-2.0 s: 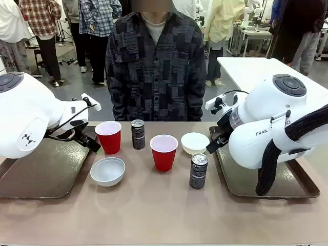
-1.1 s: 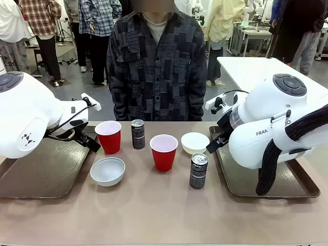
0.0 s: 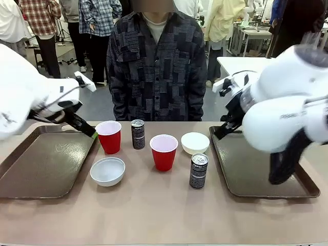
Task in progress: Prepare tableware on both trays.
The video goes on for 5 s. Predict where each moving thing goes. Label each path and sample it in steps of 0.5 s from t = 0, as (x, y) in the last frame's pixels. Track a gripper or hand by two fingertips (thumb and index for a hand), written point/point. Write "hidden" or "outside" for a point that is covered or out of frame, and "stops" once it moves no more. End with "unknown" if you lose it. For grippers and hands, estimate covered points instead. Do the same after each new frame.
hand on the left: outside outside outside outside outside outside outside outside (134, 108)/(131, 111) (146, 129)/(132, 135) (150, 135)/(140, 140)
robot's left gripper: (95, 136)/(79, 124) (68, 157)/(59, 142) (70, 154)/(60, 143) (61, 124)/(57, 133) (39, 129)/(32, 141) (25, 123)/(20, 136) (26, 126)/(21, 139) stops
robot's right gripper: (234, 126)/(216, 138) (272, 144)/(253, 161) (270, 145)/(251, 160) (279, 132)/(267, 122) (290, 151)/(283, 137) (306, 157)/(298, 140) (304, 154)/(297, 137) stops

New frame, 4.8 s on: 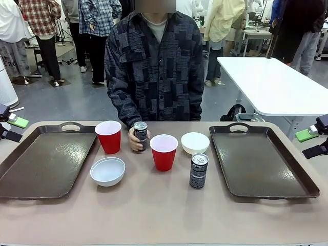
black Pepsi can: (140, 136) (141, 132) (146, 91) (145, 61) (107, 81) (57, 124) (52, 137) stops
hand on the left: (150, 137)/(139, 141) (150, 131)/(141, 138) (145, 87)/(151, 91) (136, 56)/(154, 56) (101, 82)/(111, 82) (66, 123)/(49, 127) (59, 133)/(46, 133) (55, 99)/(52, 105) outside outside outside
robot's right gripper: (305, 155)/(297, 138) (305, 155)/(297, 138) (305, 156)/(294, 139) (291, 145)/(263, 136) (266, 135)/(240, 127) (264, 130)/(238, 123) (226, 120)/(202, 121) (228, 123)/(205, 123) (222, 134)/(201, 135) (211, 140)/(200, 141) (203, 142)/(202, 142)

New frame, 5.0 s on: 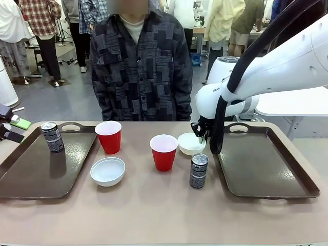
red plastic cup: (164, 152) (164, 152) (164, 152) (164, 152) (167, 144) (203, 130) (251, 129) (254, 133) (256, 137) (258, 139) (258, 139)
white bowl: (192, 144) (194, 135) (202, 131) (214, 133) (238, 143) (264, 155) (260, 159) (255, 163) (250, 167) (247, 171) (248, 173)
hand on the right: outside outside outside (168, 131)/(180, 138) (161, 137)/(178, 145) (193, 125)/(213, 131) (234, 123)/(261, 129) outside outside outside outside
robot's right gripper: (203, 142)/(202, 142) (204, 137)/(203, 137) (218, 126)/(217, 126) (227, 128)/(226, 128) (256, 139)/(255, 140) (282, 150)/(281, 151) (280, 154)/(279, 154) (280, 154)/(279, 154) (264, 157)/(263, 157) (271, 166)/(252, 166) (271, 162)/(255, 162)

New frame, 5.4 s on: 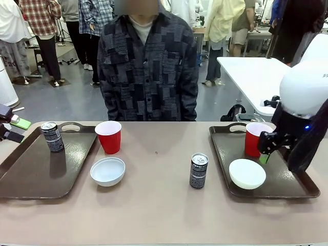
red plastic cup: (109, 137) (109, 137) (109, 137) (109, 137) (108, 137) (124, 114) (143, 80) (157, 48) (157, 58) (112, 113) (75, 134)
hand on the left: outside outside (122, 120)/(116, 125) (123, 127)/(100, 128) (123, 132)/(94, 134) (123, 111)/(128, 119) (130, 79)/(157, 87) (142, 49)/(171, 55) (142, 67)/(171, 68) (111, 108)/(103, 114) (91, 133)/(64, 136)
robot's left gripper: (29, 127)/(23, 140) (29, 127)/(23, 140) (29, 127)/(23, 140) (29, 127)/(23, 140) (28, 127)/(23, 140) (27, 121)/(15, 132) (51, 128)/(26, 129) (89, 145)/(65, 143) (96, 144)/(75, 140) (80, 150)/(59, 145) (43, 151)/(22, 143)
robot's right gripper: (289, 159)/(262, 160) (298, 151)/(268, 151) (297, 154)/(267, 154) (296, 154)/(267, 154) (276, 154)/(255, 148) (289, 140)/(293, 111) (300, 151)/(304, 121) (299, 154)/(302, 124) stops

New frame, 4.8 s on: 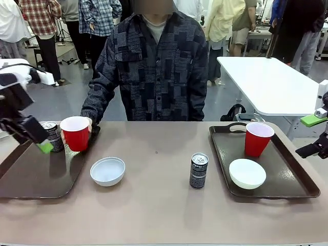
black Pepsi can: (198, 171) (198, 171) (198, 171) (198, 171) (198, 171) (198, 171) (198, 171) (198, 171) (198, 171) (198, 171) (184, 145)
pale gray bowl: (108, 172) (108, 172) (108, 172) (108, 172) (108, 172) (108, 172) (108, 171) (109, 171) (109, 169) (95, 149) (85, 146)
hand on the right: outside outside outside outside outside outside outside (186, 119)/(190, 125) (173, 107)/(172, 113) (186, 158)/(212, 163) (180, 136)/(188, 144)
robot's left gripper: (48, 150)/(27, 142) (46, 153)/(25, 145) (66, 157)/(44, 151) (95, 169)/(71, 164) (101, 169)/(78, 164) (99, 174)/(81, 170) (102, 169)/(96, 168) (100, 169)/(96, 169) (96, 168)/(95, 168) (82, 149)/(81, 149) (73, 143)/(72, 143)

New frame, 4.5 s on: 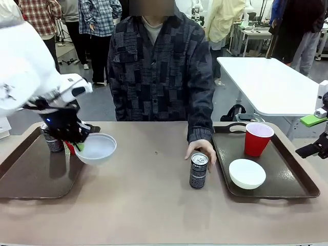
black Pepsi can: (198, 171) (184, 145) (170, 120) (154, 77) (148, 58) (167, 77) (197, 105) (227, 133) (233, 139) stops
pale gray bowl: (95, 149) (85, 146) (75, 143) (56, 144) (44, 144) (45, 151) (46, 162) (47, 174) (48, 177) stops
hand on the right: (186, 158)/(212, 163) (180, 136)/(188, 144) (175, 113)/(164, 124) (162, 71)/(143, 79) (156, 52)/(138, 57) (171, 73)/(161, 78) (194, 106)/(198, 110) (216, 138)/(235, 142) (225, 122)/(230, 126) outside outside
robot's left gripper: (82, 149)/(81, 149) (73, 143)/(72, 143) (66, 143)/(65, 143) (39, 143)/(38, 143) (29, 145)/(28, 145) (31, 148)/(30, 148) (35, 163)/(33, 163) (43, 172)/(30, 171) (44, 170)/(28, 169) (47, 159)/(22, 156) (45, 126)/(31, 140)

